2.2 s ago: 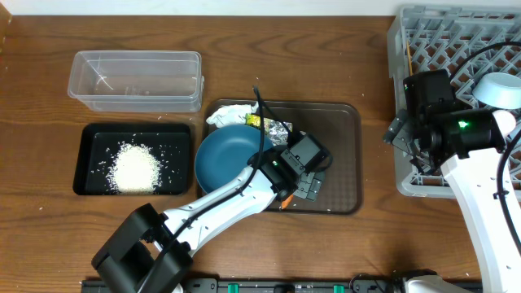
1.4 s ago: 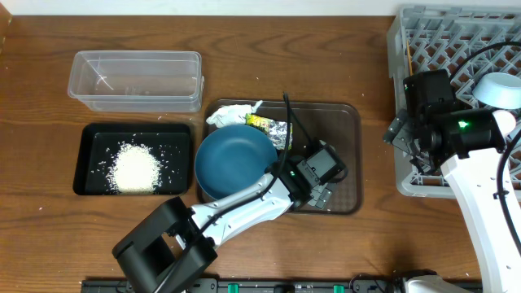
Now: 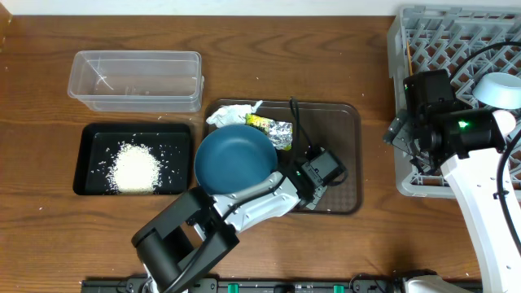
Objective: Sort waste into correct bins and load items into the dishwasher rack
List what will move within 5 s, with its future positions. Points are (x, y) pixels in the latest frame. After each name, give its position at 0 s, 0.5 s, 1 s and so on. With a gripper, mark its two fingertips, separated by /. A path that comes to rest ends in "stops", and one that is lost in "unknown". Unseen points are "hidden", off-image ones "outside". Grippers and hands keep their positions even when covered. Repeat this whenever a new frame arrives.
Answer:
orange carrot: hidden (278, 169) (182, 158) (137, 153) (143, 155) (147, 153) stops
robot's left gripper: (302, 182)/(308, 186) (302, 160)/(309, 164) (158, 133)/(166, 129) (122, 155)/(126, 148) (133, 157)/(138, 145) (138, 156)/(145, 140) (195, 139)/(206, 127) (246, 164)/(276, 165) (155, 153)/(195, 140) (94, 179)/(126, 145) (95, 179)/(126, 145)
robot's right gripper: (401, 133)/(444, 158) (401, 133)/(444, 158) (401, 133)/(444, 158) (401, 133)/(444, 158) (401, 133)/(444, 158) (401, 133)/(444, 158) (401, 133)/(444, 158) (401, 133)/(444, 158) (401, 133)/(444, 158) (401, 133)/(444, 158) (375, 121)/(412, 148)

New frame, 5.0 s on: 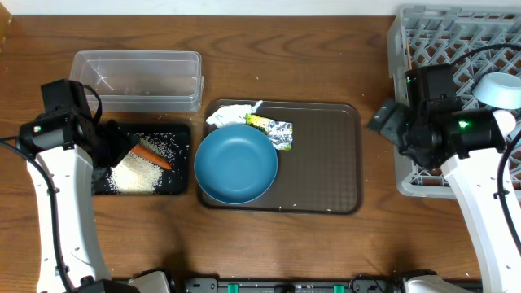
dark blue plate: (236, 164) (236, 164) (236, 164) (242, 168) (251, 171) (262, 172) (274, 172) (281, 173) stops
robot's right gripper: (375, 121)/(412, 148) (276, 151)/(316, 155) (241, 182)/(279, 179) (261, 185)/(284, 185) (304, 183)/(316, 185) (320, 159)/(343, 165) (219, 179)/(255, 165) (229, 184)/(252, 175) (239, 181)/(255, 176) (234, 187)/(251, 181) (240, 186)/(251, 182)

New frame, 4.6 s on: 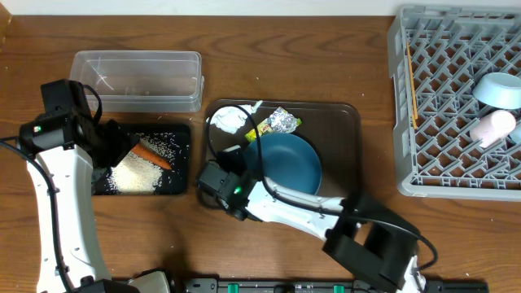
dark blue plate: (281, 173) (281, 172) (283, 167) (291, 145) (376, 86) (455, 36) (451, 11) (446, 18) (445, 21) (450, 20) (454, 18)
robot's right gripper: (236, 188)/(252, 182) (241, 185)/(249, 182) (246, 179)/(247, 179) (243, 158)/(243, 158) (366, 79)/(367, 79) (441, 18)/(441, 18) outside (443, 6)/(443, 6) (442, 9)/(442, 9) (433, 8)/(433, 8) (441, 15)/(442, 16)

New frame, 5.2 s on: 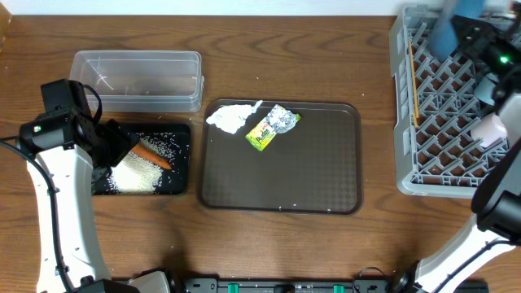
dark blue plate: (456, 18) (491, 34) (491, 37) (491, 39) hidden hidden (494, 39) stops
robot's left gripper: (95, 179)/(127, 145) (95, 179)/(127, 145) (95, 179)/(127, 145) (95, 179)/(127, 145) (95, 179)/(127, 145) (95, 179)/(127, 145) (95, 179)/(127, 145) (94, 176)/(126, 142) (181, 161)/(210, 134) (245, 133)/(282, 133) (273, 124)/(306, 136)
robot's right gripper: (460, 18)/(461, 19) (479, 31)/(483, 35) (489, 22)/(502, 45) outside (317, 67)/(356, 68) (301, 92)/(340, 95) (328, 81)/(367, 89) stops

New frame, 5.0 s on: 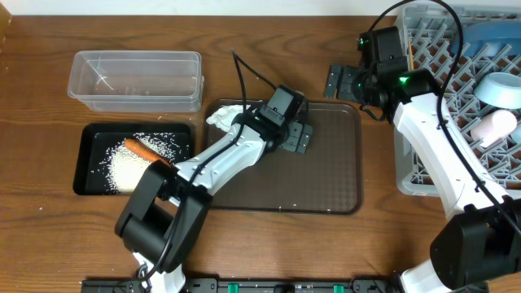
yellow and silver foil wrapper: hidden hidden (276, 133) hidden (161, 61) (158, 90) stops
crumpled white napkin: (233, 116) (233, 116) (233, 116) (233, 116) (233, 116) (233, 116) (233, 116) hidden hidden hidden (251, 103)
robot's left gripper: (273, 124)/(306, 136) (280, 124)/(295, 130) (288, 121)/(289, 121) (230, 51)/(231, 51) (148, 17)/(150, 17) (138, 38)/(165, 17) (216, 92)/(252, 88) (234, 109)/(268, 121) (232, 116)/(258, 126) (242, 121)/(245, 122) (244, 94)/(245, 95)

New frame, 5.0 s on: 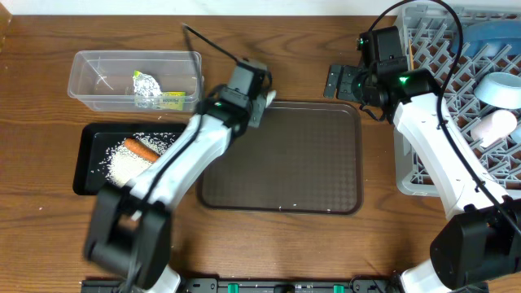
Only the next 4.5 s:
crumpled white napkin: (251, 103) (222, 94) (194, 85) (171, 77) stops
robot's left gripper: (244, 94)/(245, 95) (183, 32)/(184, 32) (151, 49)/(156, 48) (125, 74)/(161, 61) (126, 173)/(167, 150) (125, 265)/(167, 241) (125, 266)/(167, 242) (129, 248)/(171, 233) (153, 173)/(194, 176) (159, 162)/(198, 165)

